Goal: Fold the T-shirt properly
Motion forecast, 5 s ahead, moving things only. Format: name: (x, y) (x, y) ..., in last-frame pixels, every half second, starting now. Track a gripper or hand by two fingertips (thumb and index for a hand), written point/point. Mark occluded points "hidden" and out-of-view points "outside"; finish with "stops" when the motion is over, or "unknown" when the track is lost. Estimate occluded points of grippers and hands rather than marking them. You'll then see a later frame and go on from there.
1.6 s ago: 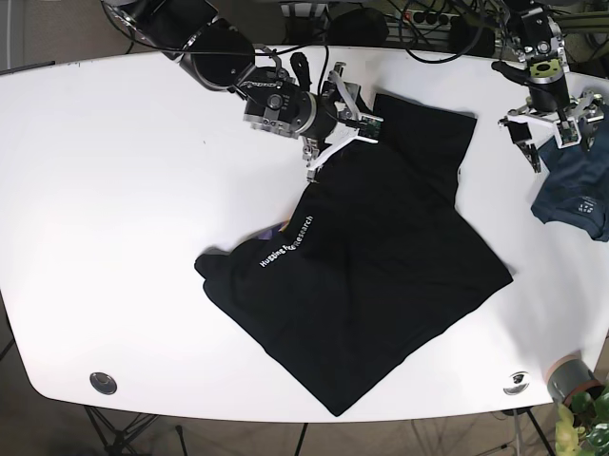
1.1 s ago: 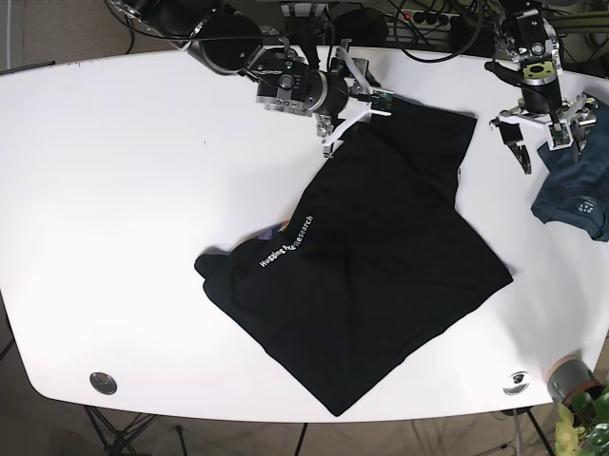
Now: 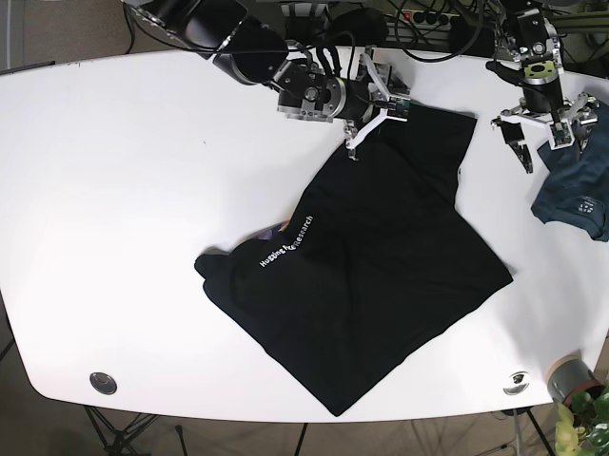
black printed T-shirt: (362, 256) (361, 256) (360, 257) (358, 260) (347, 274) (331, 286) (322, 293) stops
folded blue garment: (583, 174) (583, 174) (583, 174) (583, 174) (583, 174) (583, 174) (567, 207) (517, 309) (442, 450) hidden hidden
human hand: outside outside outside outside outside outside (551, 240)/(567, 227) (506, 314)/(520, 297) outside outside outside
robot's left gripper: (577, 151)/(533, 160) (577, 151)/(533, 160) (577, 151)/(533, 160) (574, 152)/(531, 161) (559, 155)/(515, 162) (538, 177)/(490, 181) (543, 202)/(494, 208) (537, 230)/(489, 237) (530, 220)/(484, 227) stops
robot's right gripper: (395, 103)/(388, 132) (380, 115)/(371, 144) (380, 116)/(372, 142) (365, 130)/(365, 133) (330, 187)/(328, 189) (274, 286)/(272, 288) (214, 415)/(211, 417) (245, 363)/(219, 385) (285, 276)/(246, 299) (306, 253)/(271, 264) (301, 251)/(267, 259)

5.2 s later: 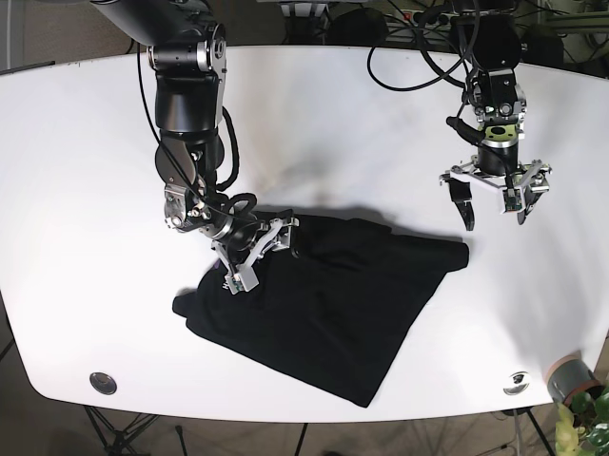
black printed T-shirt: (322, 294) (312, 303) (303, 312) (293, 321) (259, 350) (268, 334) stops
robot's left gripper: (521, 220)/(476, 225) (523, 220)/(477, 226) (523, 222)/(478, 226) (524, 231)/(478, 235) (520, 249)/(472, 252) (525, 261)/(475, 265) (524, 260)/(476, 264) (521, 252)/(473, 256) (521, 251)/(474, 255) (518, 243)/(472, 247) (518, 242)/(472, 246)
robot's right gripper: (305, 252)/(273, 258) (292, 266)/(290, 266) (266, 309)/(264, 310) (215, 388)/(213, 390) outside outside outside (248, 373)/(205, 387) (250, 335)/(210, 339) (263, 330)/(225, 332) (277, 321)/(241, 319)

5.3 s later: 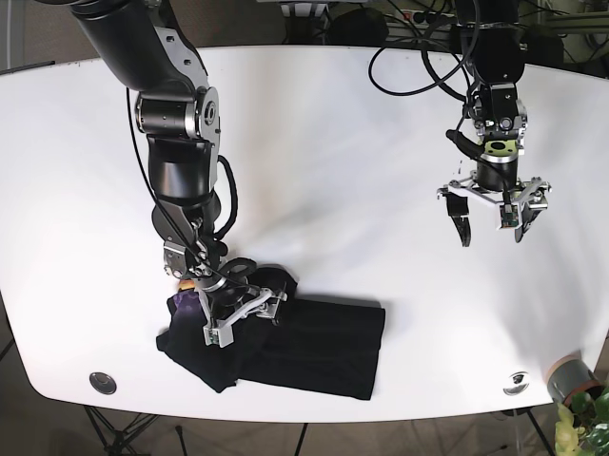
black printed T-shirt: (271, 333) (276, 339) (281, 344) (263, 340) (213, 330) (159, 335) (199, 352) (243, 350) (258, 347) stops
robot's left gripper: (518, 240)/(472, 244) (521, 241)/(475, 245) (521, 248)/(474, 252) (521, 260)/(471, 265) (518, 252)/(466, 258) (488, 253)/(436, 254) (469, 267)/(415, 264) (439, 273)/(386, 263) (386, 270)/(338, 254) (317, 287)/(274, 267) (305, 293)/(265, 274)
robot's right gripper: (281, 321)/(246, 316) (257, 325)/(253, 324) (223, 369)/(219, 369) (209, 416)/(203, 419) outside outside outside outside outside stops

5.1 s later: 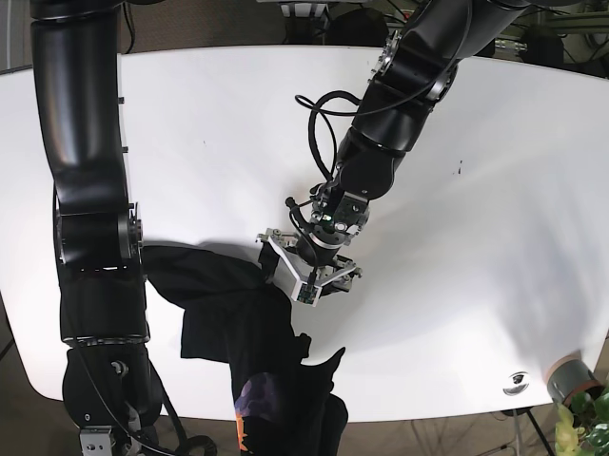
black printed T-shirt: (254, 347) (252, 348) (250, 348) (251, 346) (280, 325) (310, 302) (277, 317) (262, 323) (258, 323) stops
robot's left gripper: (312, 298)/(270, 283) (280, 294)/(239, 276) (276, 298)/(268, 295) (268, 316)/(267, 316) (339, 314)/(338, 314) (406, 274)/(405, 274) (406, 263)/(376, 256) (368, 235)/(331, 222) (308, 236)/(272, 215) (303, 227)/(270, 203) (308, 224)/(276, 201)

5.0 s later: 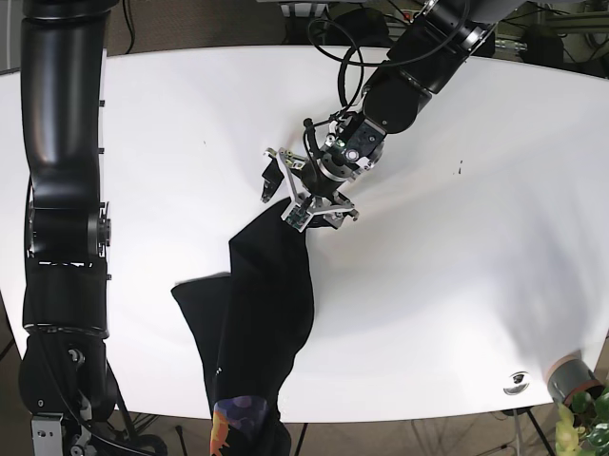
black printed T-shirt: (253, 324) (257, 327) (261, 331) (270, 343) (299, 364) (328, 385) (322, 310) (319, 250) (319, 216) (320, 207) (323, 207)
robot's left gripper: (308, 224)/(276, 201) (320, 234)/(318, 234) (403, 278)/(401, 278) (491, 367)/(489, 367) (569, 449)/(567, 450) (573, 393)/(571, 393) (562, 304)/(560, 303) (557, 222)/(555, 222) (547, 183)/(545, 183) (544, 168)/(542, 168) (547, 165)/(545, 164)
robot's right gripper: outside outside outside outside outside (126, 440)/(121, 440) (142, 309)/(138, 309) (154, 226)/(151, 226) (165, 177)/(161, 177) (187, 153)/(158, 147) (180, 157)/(147, 154)

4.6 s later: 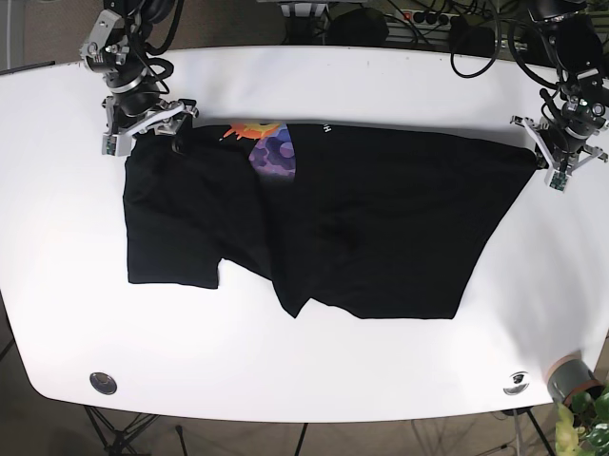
black printed T-shirt: (321, 207) (324, 207) (324, 207) (324, 207) (324, 207) (323, 207) (321, 206) (317, 205) (310, 216) (278, 267) (255, 313)
robot's left gripper: (542, 167)/(541, 167) (545, 167)/(543, 167) (543, 172)/(542, 171) (539, 172)/(537, 171) (534, 170)/(532, 169) (534, 170)/(532, 169) (534, 170)/(532, 169) (528, 179)/(527, 178) (521, 198)/(520, 197) (499, 295)/(497, 295) (503, 378)/(501, 377)
robot's right gripper: (183, 153)/(151, 147) (192, 163)/(156, 164) (241, 204)/(207, 213) (269, 230)/(234, 245) (279, 230)/(245, 245) (262, 234)/(229, 247) (232, 232)/(211, 238) (243, 228)/(225, 233) (224, 235)/(222, 235) (188, 301)/(185, 301) (145, 390)/(143, 390)

